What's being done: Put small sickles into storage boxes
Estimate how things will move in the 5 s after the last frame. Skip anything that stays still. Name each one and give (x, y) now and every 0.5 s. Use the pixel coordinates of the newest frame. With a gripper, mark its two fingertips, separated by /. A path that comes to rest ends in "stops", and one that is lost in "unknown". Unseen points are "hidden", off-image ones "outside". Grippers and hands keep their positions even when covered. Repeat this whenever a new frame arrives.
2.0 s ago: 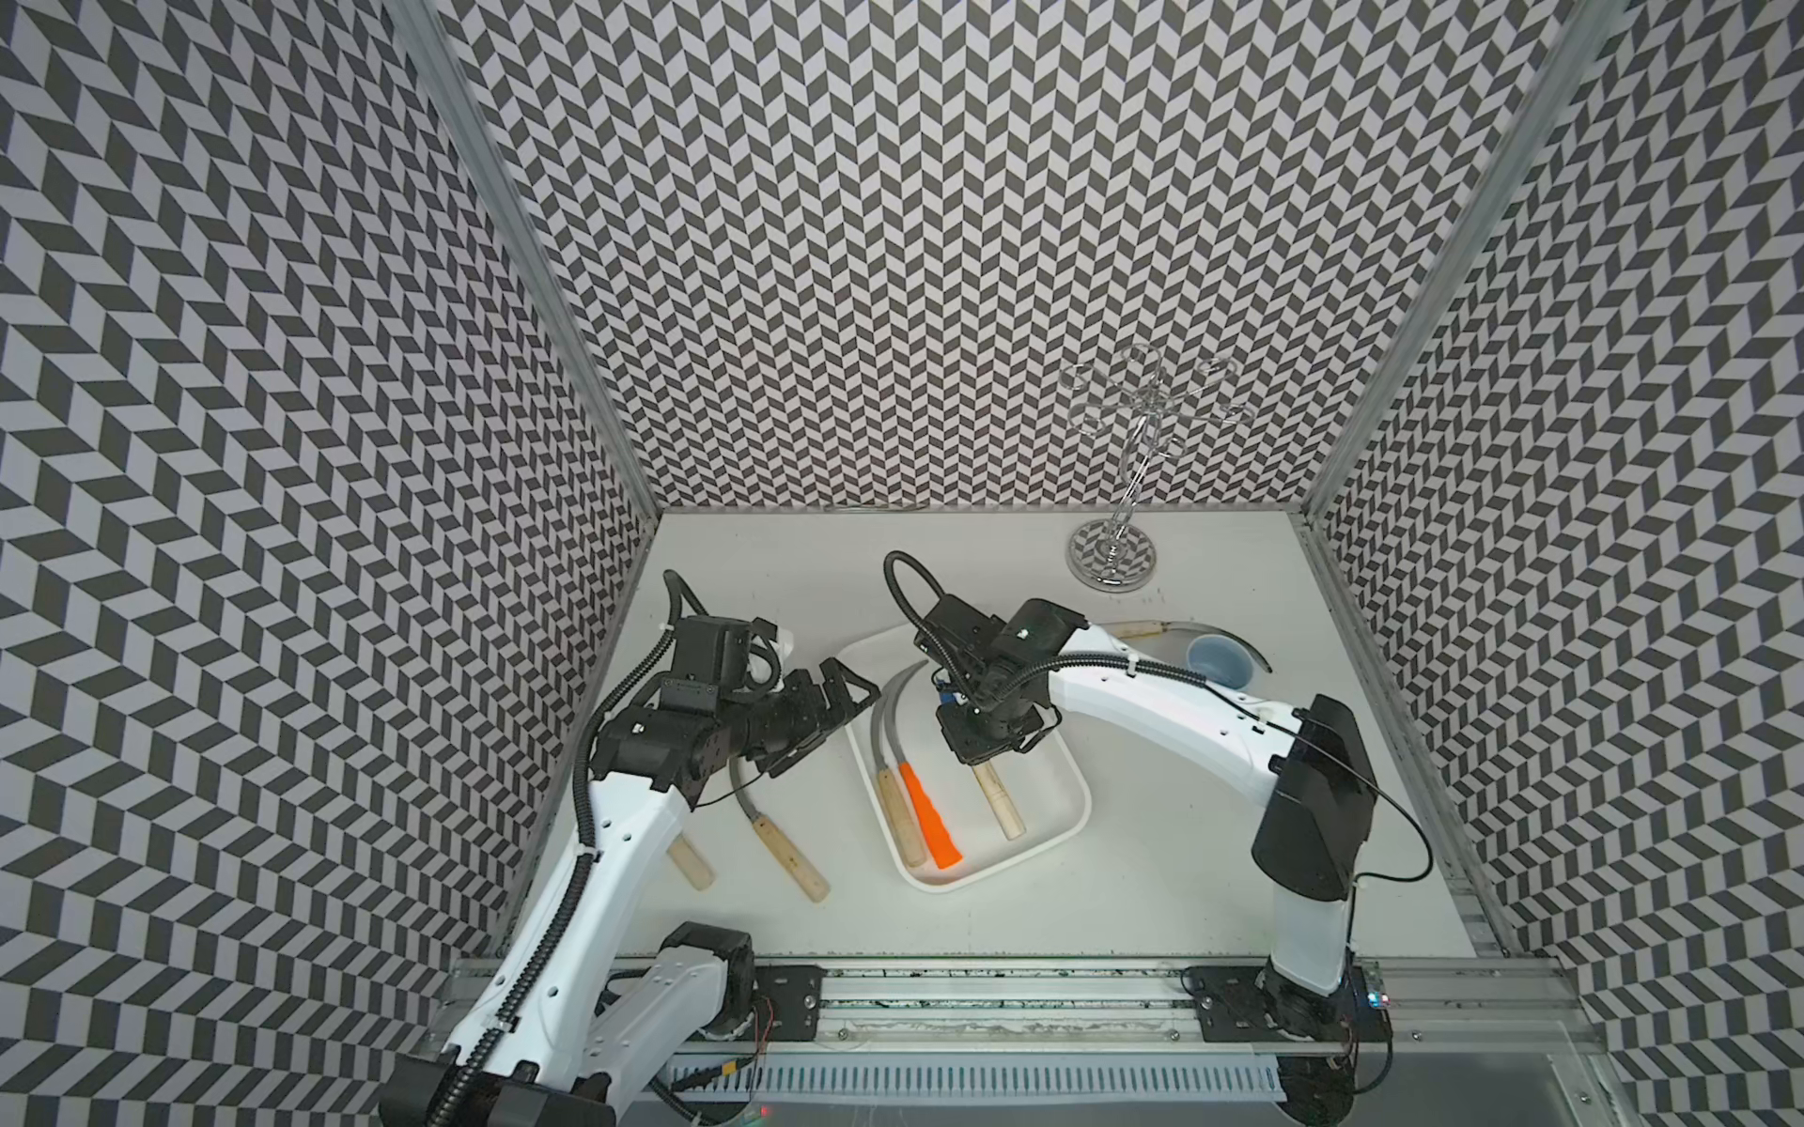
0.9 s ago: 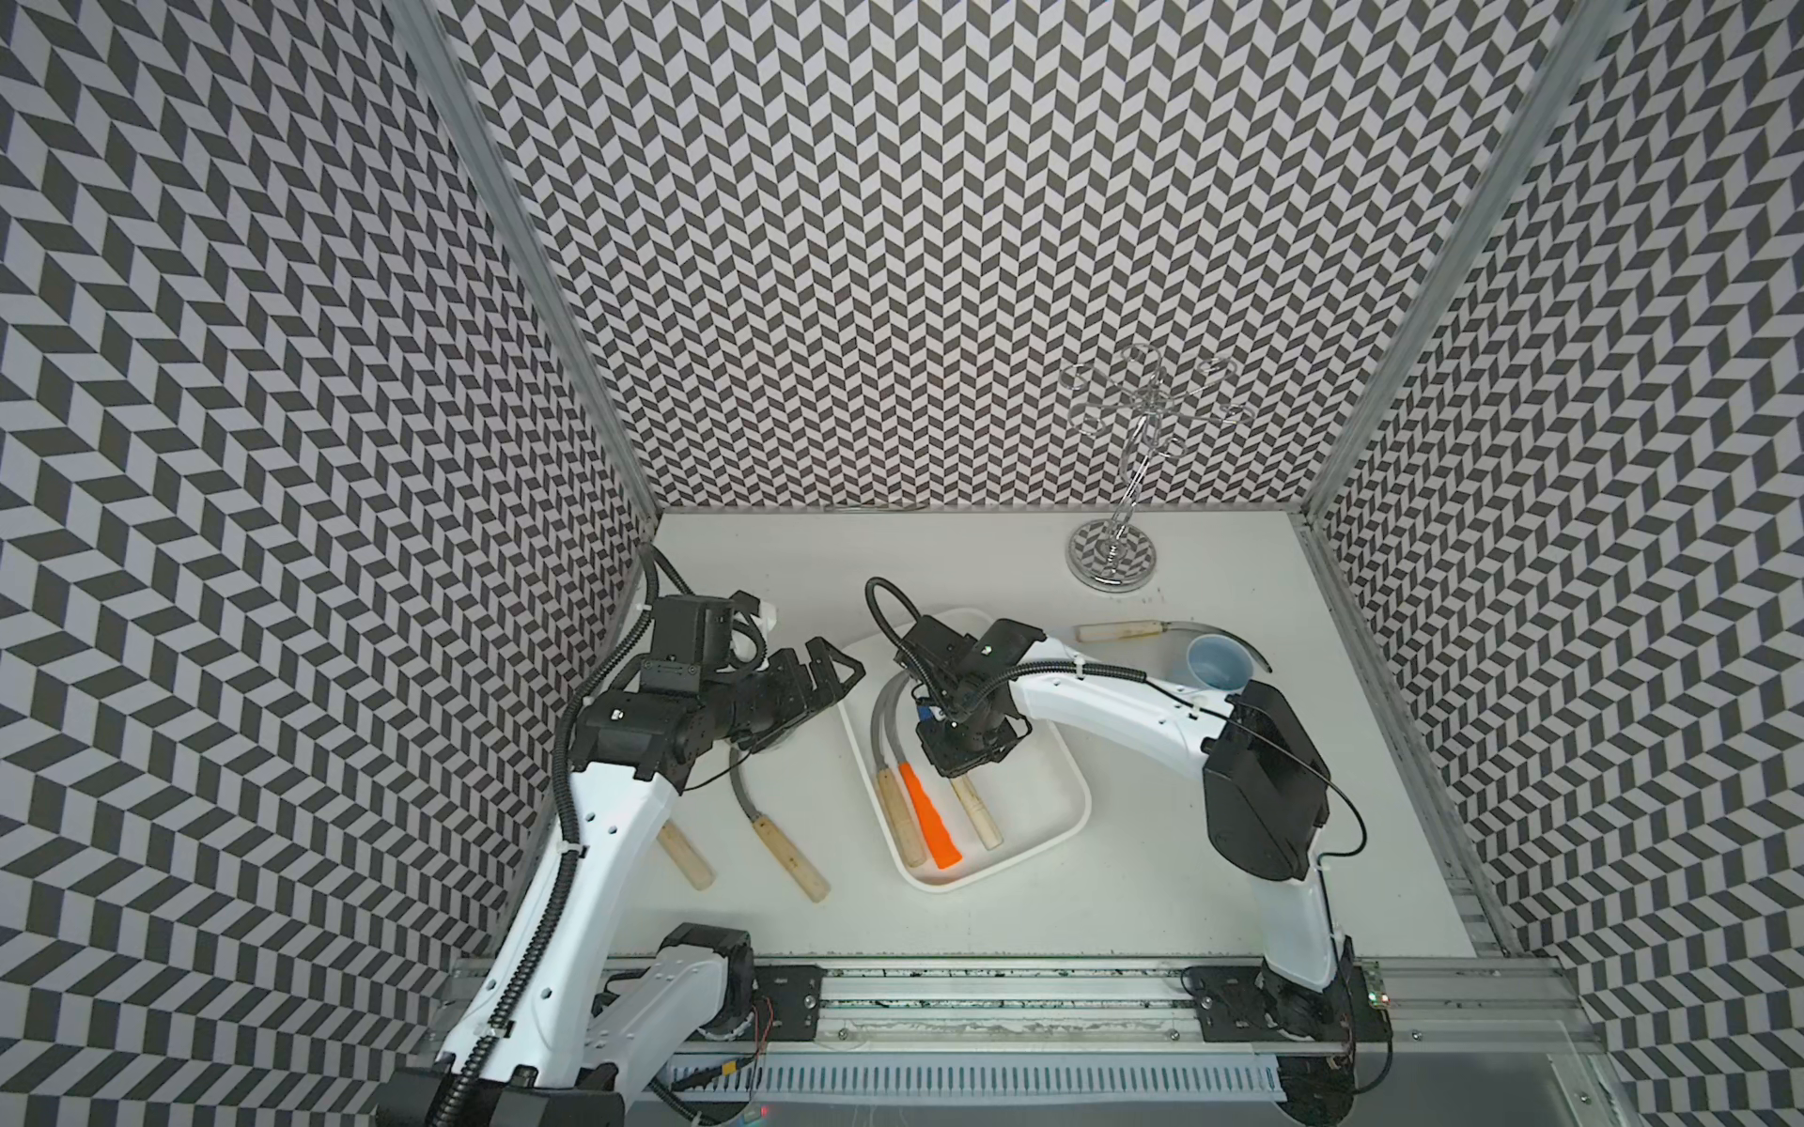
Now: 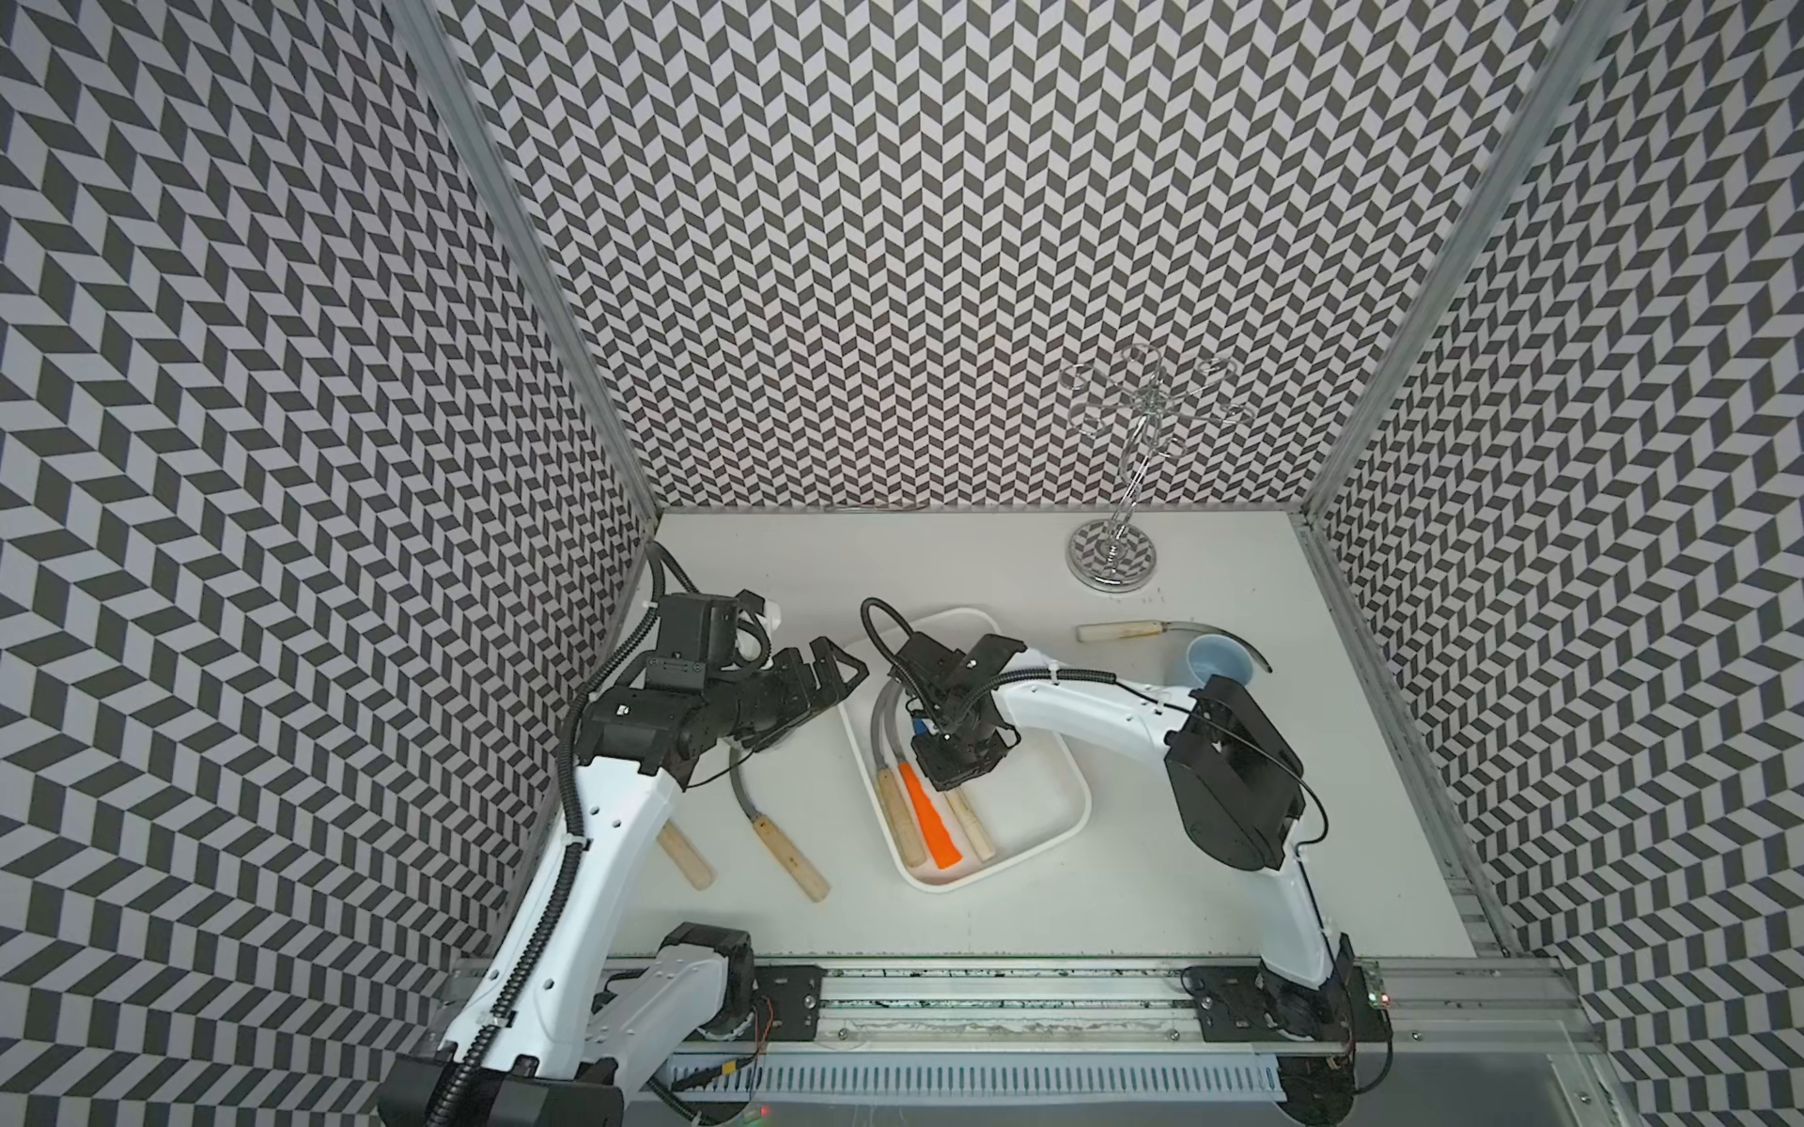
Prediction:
robot's left gripper: (809, 707)/(866, 670) (812, 707)/(870, 673) (812, 707)/(870, 673) (812, 707)/(870, 673) (812, 707)/(870, 672) (813, 714)/(870, 678) (814, 716)/(870, 680) (812, 724)/(867, 686) (797, 758)/(854, 718) (756, 828)/(817, 772) (734, 850)/(796, 793)
robot's right gripper: (936, 786)/(949, 780) (934, 792)/(947, 786) (927, 791)/(940, 785) (925, 789)/(939, 784) (927, 786)/(942, 780) (922, 786)/(949, 776) (936, 775)/(967, 763) (929, 738)/(986, 722) (972, 754)/(1043, 737) (1010, 783)/(1072, 753) (1036, 804)/(1094, 765)

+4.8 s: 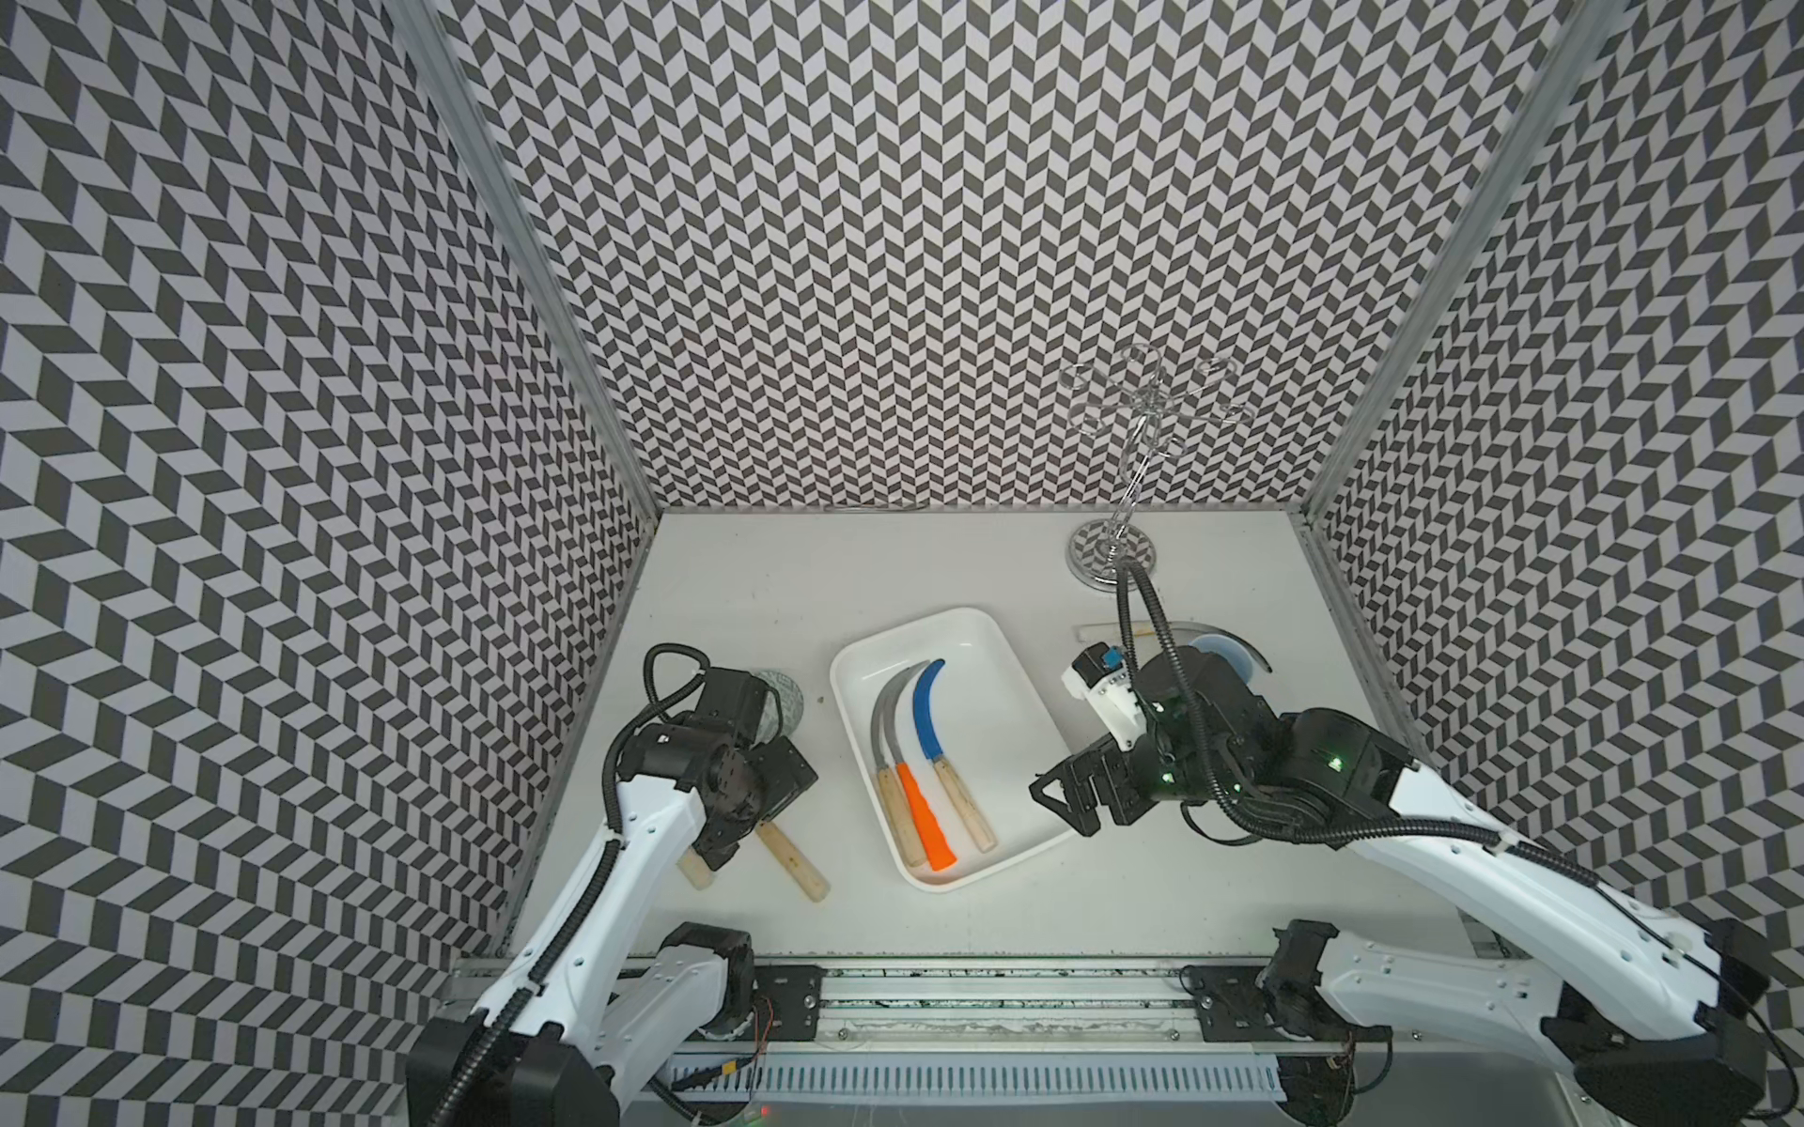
robot's left gripper: (737, 841)/(801, 784) (740, 852)/(795, 801) (755, 850)/(794, 815) (759, 853)/(792, 822) (761, 849)/(787, 825) (760, 852)/(786, 828) (763, 850)/(780, 834) (764, 849)/(778, 836) (764, 849)/(777, 835) (749, 854)/(762, 840) (734, 846)/(747, 831)
robot's right gripper: (1032, 793)/(1089, 755) (1038, 815)/(1096, 777) (1033, 822)/(1089, 783) (1033, 829)/(1089, 791) stops

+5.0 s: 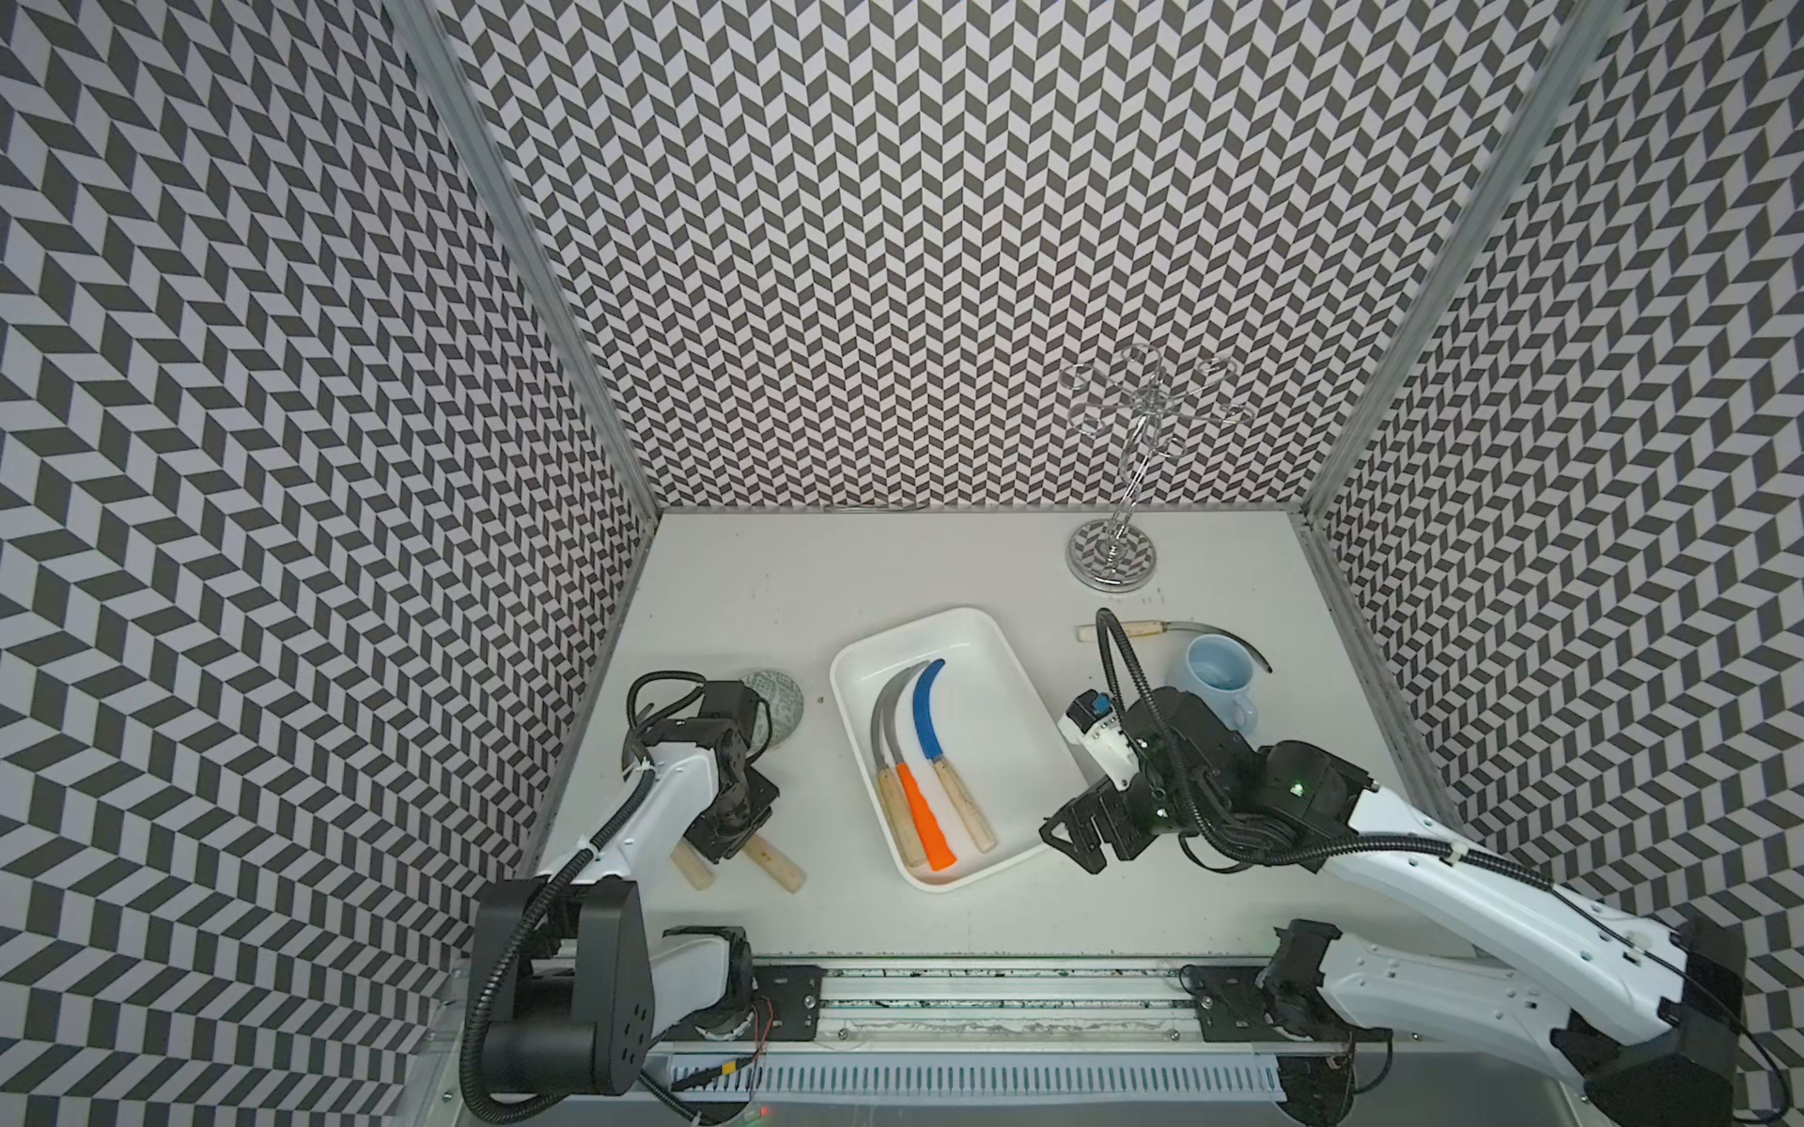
grey sickle with wooden handle: (739, 809) (724, 795) (708, 764) (702, 755) (697, 746) (700, 735) (733, 720) (767, 704) (830, 709) (896, 715) (934, 717)
robot's left gripper: (734, 846)/(747, 831) (720, 833)/(733, 819) (702, 800)/(716, 785) (695, 793)/(709, 778) (686, 773)/(701, 759) (682, 773)/(698, 758) (709, 748)/(725, 734) (764, 732)/(779, 719) (818, 739)/(834, 727) (885, 737)/(901, 727) (927, 742)/(943, 733)
robot's right gripper: (1043, 835)/(1096, 793) (1043, 835)/(1096, 793) (1041, 833)/(1094, 791) (1040, 833)/(1092, 791) (1040, 835)/(1091, 792) (1035, 841)/(1087, 799) (1035, 843)/(1086, 800) (1035, 841)/(1086, 799) (1050, 807)/(1111, 776) (1067, 789)/(1132, 773) (1074, 789)/(1139, 775)

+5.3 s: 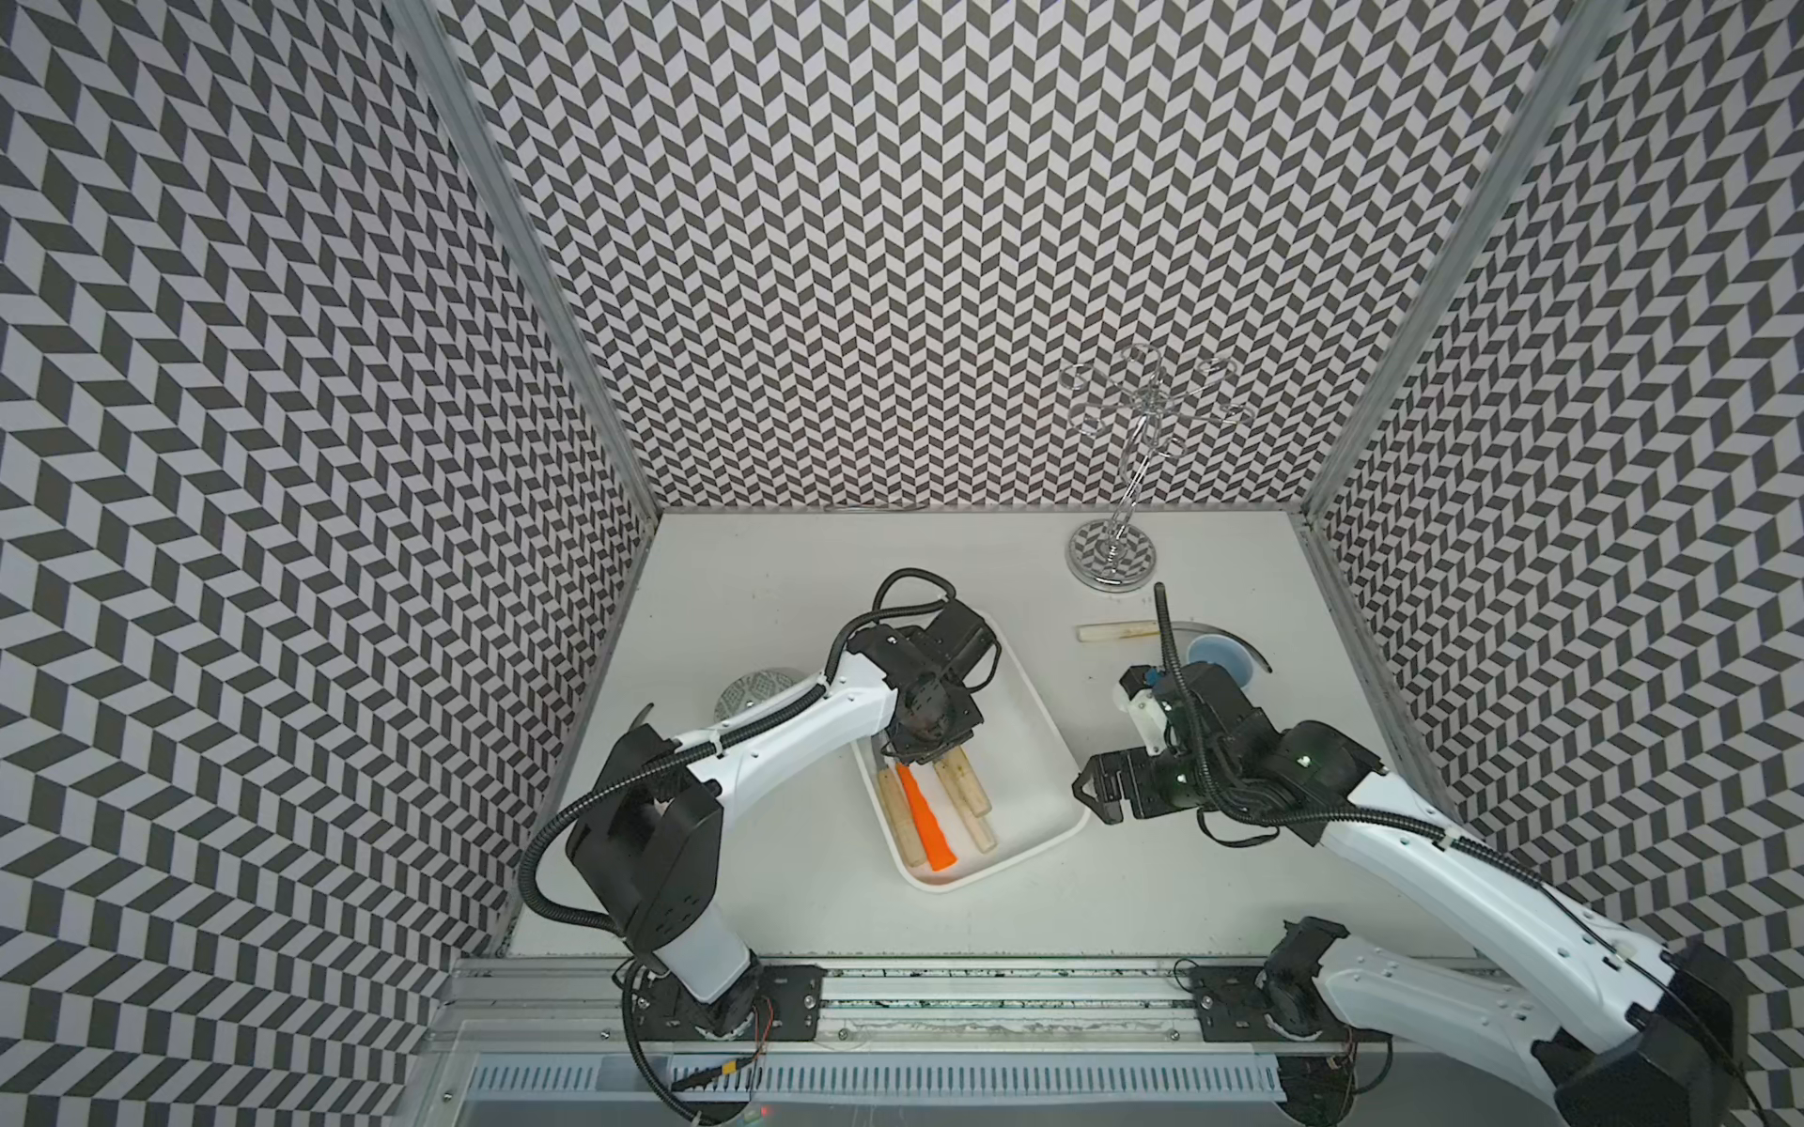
robot's left gripper: (941, 745)/(957, 736) (959, 751)/(973, 742) (970, 765)/(985, 756) (962, 775)/(977, 766) (953, 771)/(967, 762) (954, 771)/(968, 762) (950, 775)/(964, 766) (949, 776)/(963, 767) (949, 778)/(964, 770) (949, 776)/(970, 765) (950, 767)/(971, 756)

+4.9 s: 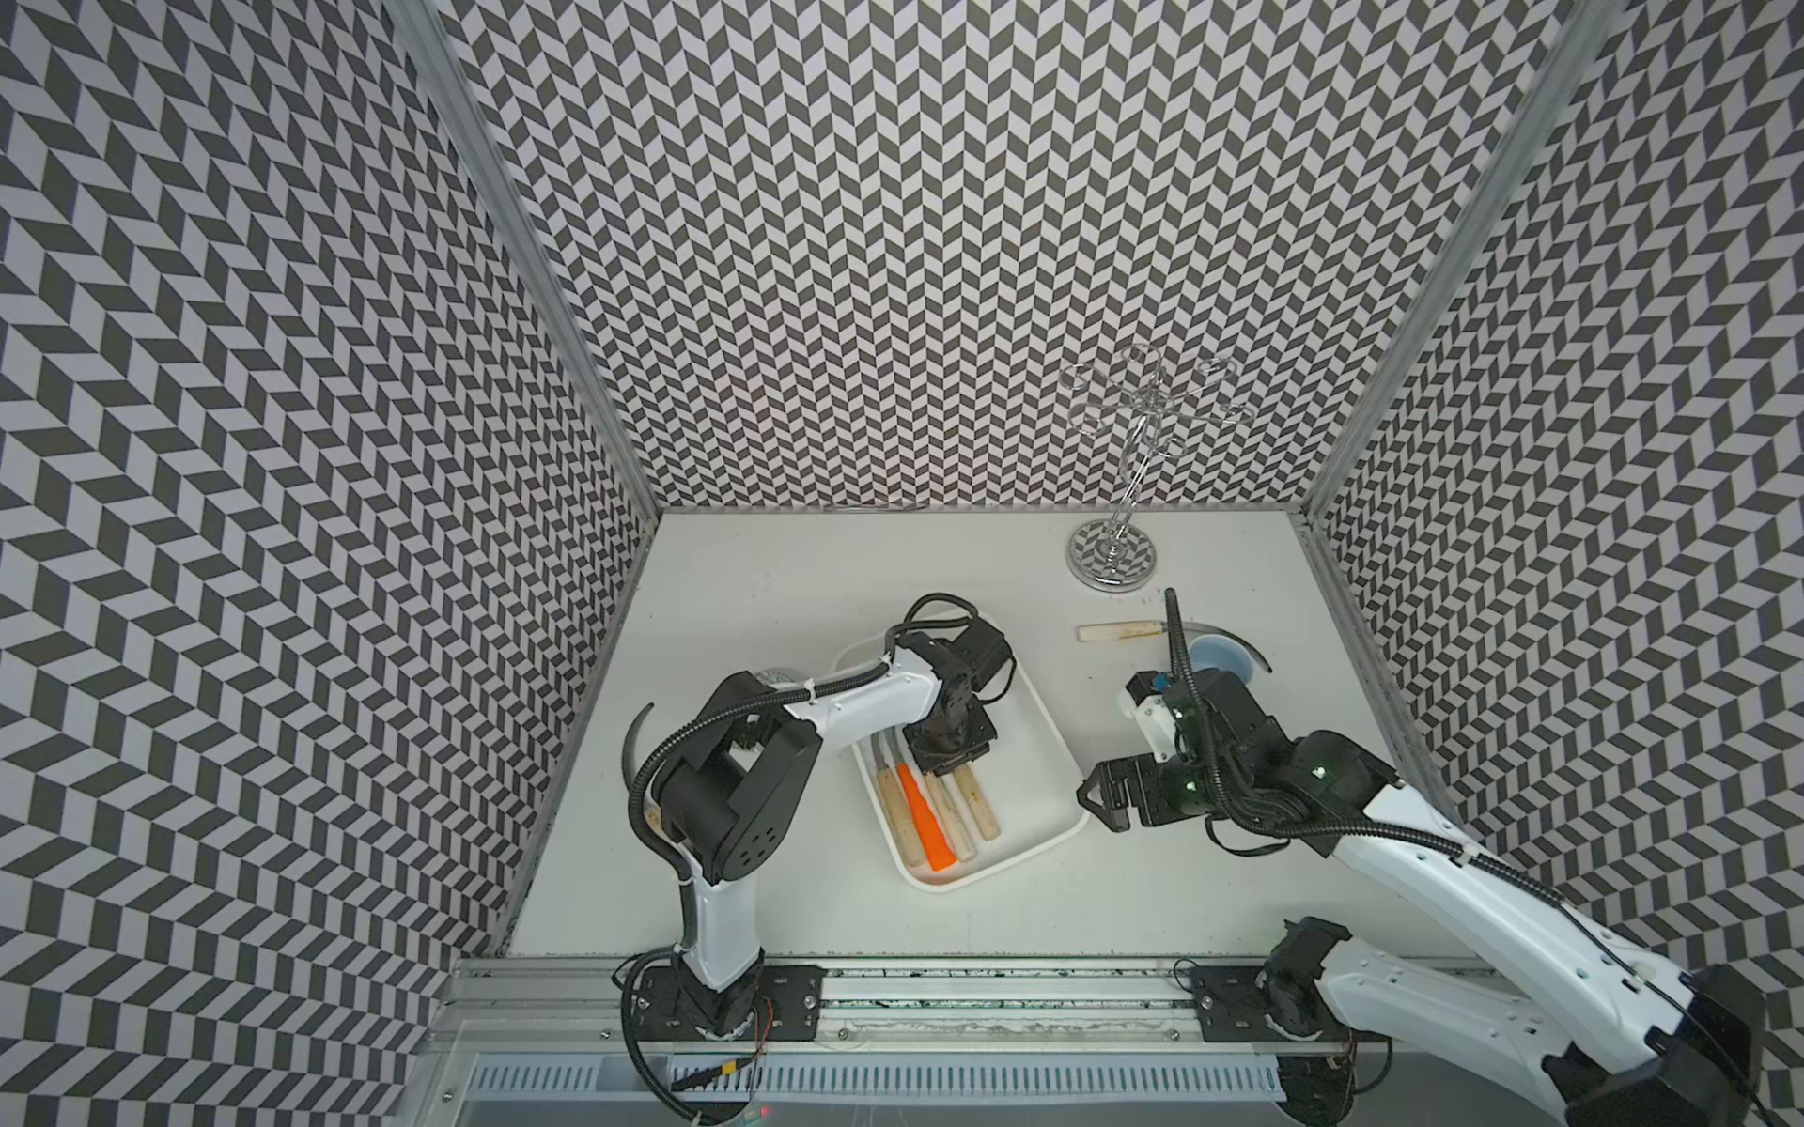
robot's left gripper: (951, 768)/(972, 758) (952, 760)/(973, 749) (855, 742)/(883, 722) (716, 793)/(753, 753) (677, 821)/(738, 756) (645, 839)/(704, 772) (644, 852)/(693, 782) (652, 855)/(690, 788) (658, 854)/(695, 793) (659, 855)/(695, 802) (674, 840)/(697, 809)
robot's right gripper: (1079, 797)/(1143, 784) (1078, 794)/(1142, 782) (1077, 799)/(1140, 786) (1075, 802)/(1136, 789) (1073, 804)/(1134, 789) (1068, 809)/(1130, 797) (1065, 778)/(1134, 771) (1055, 776)/(1125, 770) (1048, 760)/(1115, 756) (1055, 737)/(1120, 738) (1062, 733)/(1126, 734)

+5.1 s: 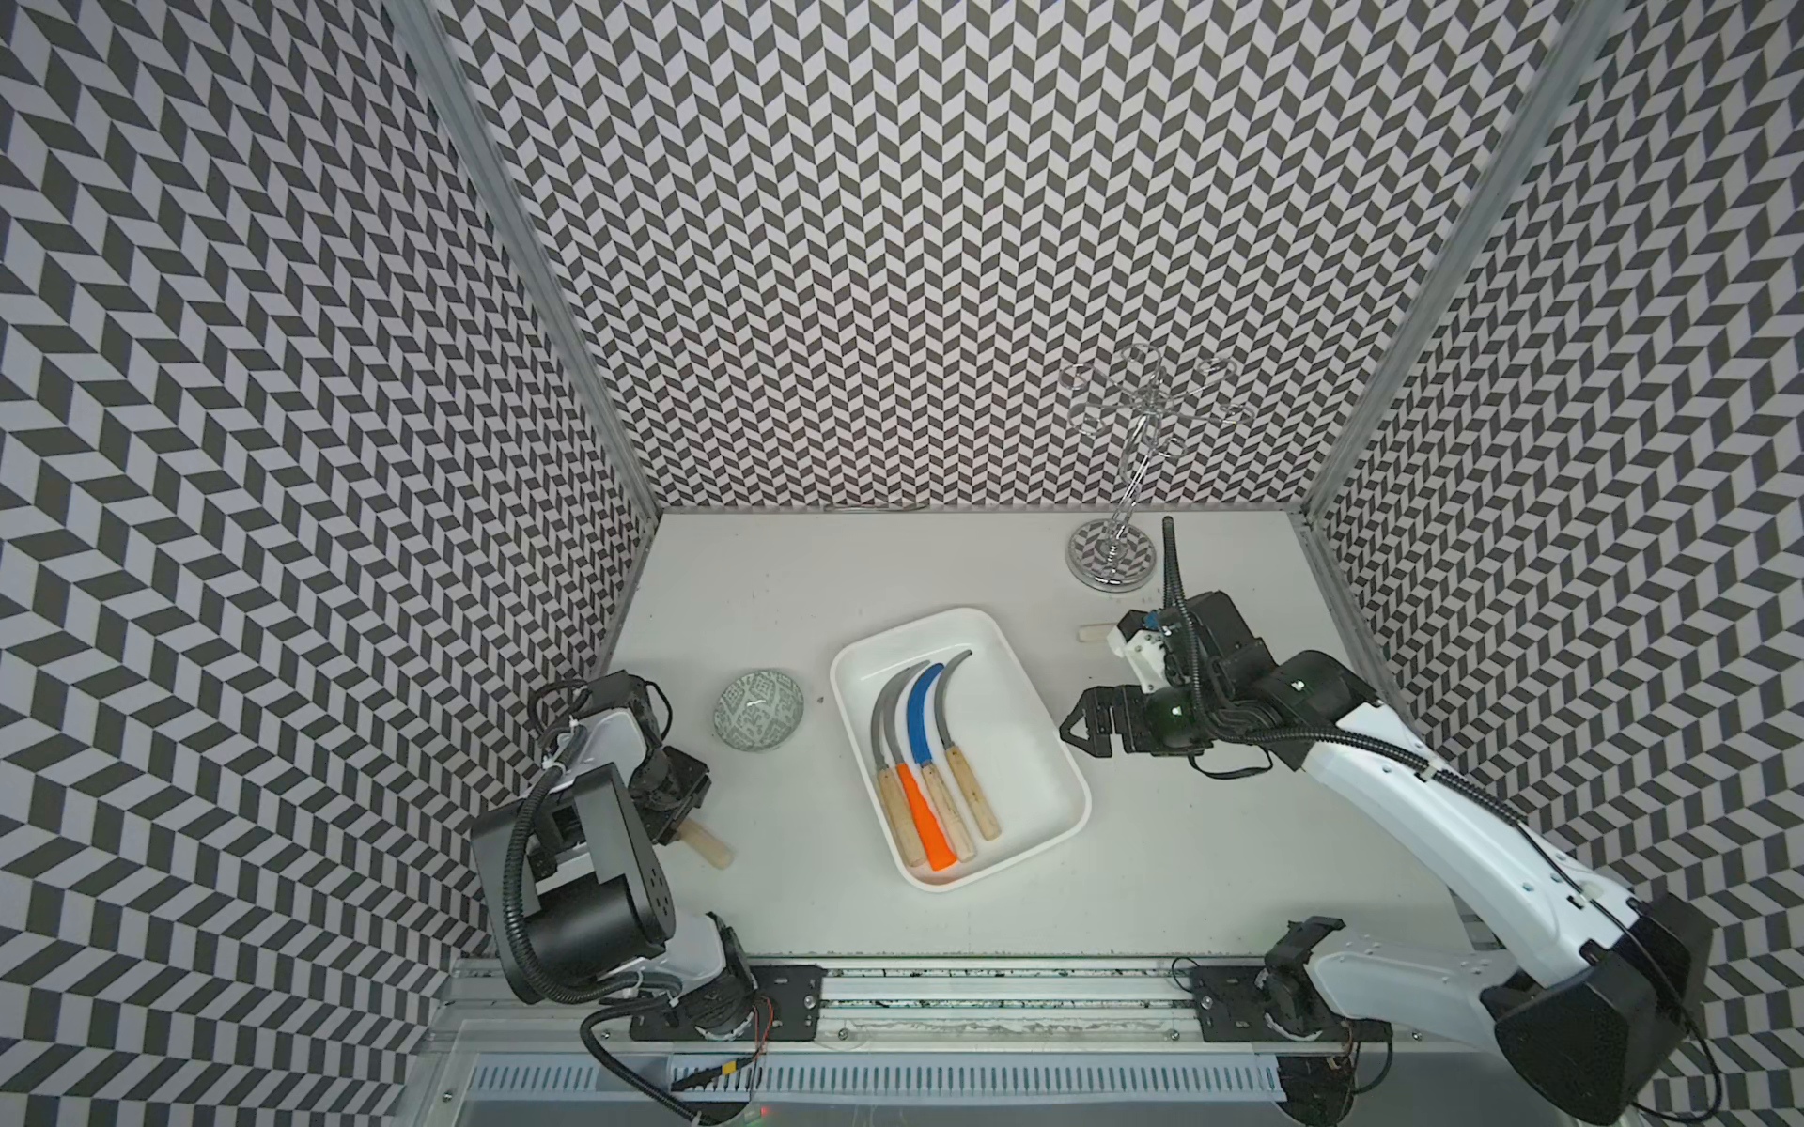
grey sickle with wooden handle: (668, 789) (670, 784) (670, 777) (669, 769) (668, 761) (671, 701) (717, 653) (784, 645) (860, 663) (910, 697) (935, 725)
robot's left gripper: (675, 839)/(696, 809) (681, 831)/(693, 815) (684, 830)/(695, 814) (675, 811)/(687, 796) (679, 804)/(690, 788) (682, 746)/(694, 730) (718, 694)/(731, 680) (798, 687)/(813, 674) (865, 697)/(880, 686) (936, 746)/(952, 736) (953, 769)/(969, 759)
robot's right gripper: (1062, 733)/(1125, 734) (1055, 736)/(1116, 737) (1056, 737)/(1116, 738) (1053, 739)/(1113, 740) (1046, 739)/(1106, 742) (1037, 733)/(1097, 735) (1034, 726)/(1094, 728) (1054, 712)/(1114, 722) (1084, 722)/(1146, 742) (1106, 718)/(1169, 743) (1114, 717)/(1177, 744)

